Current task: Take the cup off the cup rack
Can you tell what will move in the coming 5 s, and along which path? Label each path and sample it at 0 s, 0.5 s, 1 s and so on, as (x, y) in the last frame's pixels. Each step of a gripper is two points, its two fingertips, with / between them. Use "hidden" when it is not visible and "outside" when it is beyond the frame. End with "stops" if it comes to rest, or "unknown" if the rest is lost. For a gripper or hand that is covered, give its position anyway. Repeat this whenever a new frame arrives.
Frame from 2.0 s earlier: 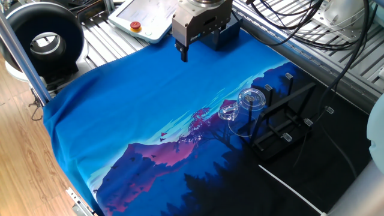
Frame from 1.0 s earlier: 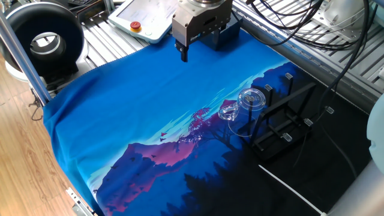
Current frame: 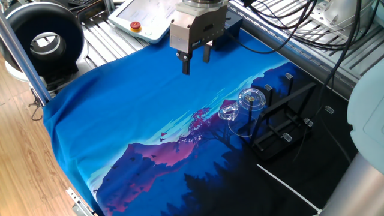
gripper: (195, 68)/(197, 67) (196, 69)/(197, 68) (194, 69)/(196, 68) (196, 69)/(198, 68) (205, 65)/(206, 64) (207, 72)/(208, 71) (227, 87)/(230, 82) (235, 92)/(241, 76) (239, 100)/(244, 73) (238, 104)/(244, 82) (239, 106)/(246, 84)

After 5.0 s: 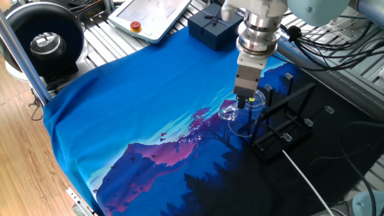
clear glass mug: (245, 112) (245, 111) (246, 111) (247, 110) (248, 111) (249, 109) (248, 104) (248, 98) (248, 91) (246, 85) (243, 77)
gripper: (239, 106)/(246, 84) (235, 106)/(243, 85) (235, 104)/(242, 88) (241, 105)/(248, 88) (242, 106)/(250, 90) (244, 106)/(252, 89) (244, 101)/(252, 85) (243, 93)/(251, 77) (242, 85)/(249, 69) (238, 78)/(246, 63) (235, 71)/(242, 55)

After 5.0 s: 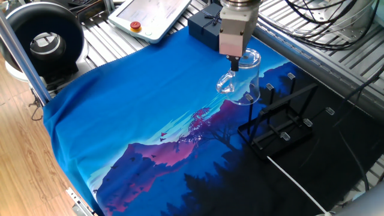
clear glass mug: (243, 77) (244, 74) (243, 70) (229, 70) (215, 71) (209, 77) (205, 87) (201, 98) (200, 106) (200, 116) (201, 121)
gripper: (235, 69)/(242, 54) (239, 66)/(246, 50) (238, 61)/(245, 46) (222, 60)/(230, 45) (207, 61)/(215, 47) (198, 70)/(207, 55) (193, 82)/(204, 66) (192, 92)/(203, 76) (191, 102)/(203, 85) (191, 112)/(204, 95) (192, 115)/(205, 99)

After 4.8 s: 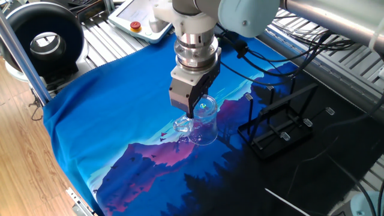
clear glass mug: (200, 121) (201, 122) (201, 123) (203, 124) (200, 125) (197, 125) (185, 119) (174, 119) (176, 121) stops
gripper: (191, 114)/(205, 98) (192, 116)/(205, 99) (193, 118)/(205, 101) (194, 119)/(205, 101) (195, 119)/(206, 101) (190, 119)/(201, 101) (176, 113)/(187, 96) (165, 113)/(176, 96) (167, 114)/(178, 98) (174, 112)/(181, 100) (171, 110)/(179, 98)

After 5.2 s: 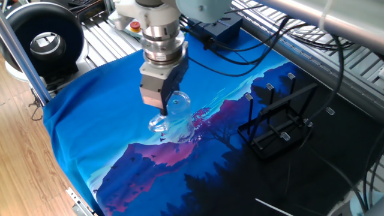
clear glass mug: (175, 118) (160, 119) (154, 124) (151, 126) (150, 127) (150, 124) (155, 120) stops
gripper: (167, 109)/(175, 97) (152, 110)/(161, 98) (146, 115)/(154, 104) (143, 118)/(153, 105) (138, 121)/(150, 105) (141, 117)/(152, 100) (146, 115)/(156, 97) (144, 117)/(156, 95) (142, 115)/(155, 93) (144, 99)/(159, 79) (166, 72)/(178, 57)

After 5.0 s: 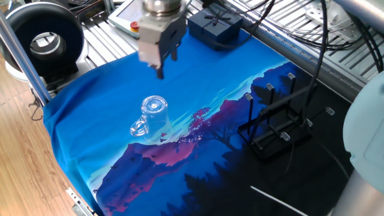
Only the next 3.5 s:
gripper: (163, 74)/(175, 60) (184, 56)/(185, 55) (194, 58)/(196, 57) (195, 61)/(197, 60) (195, 58)/(196, 57) (203, 58)/(205, 56) (213, 68)/(214, 67) (213, 80)/(214, 79)

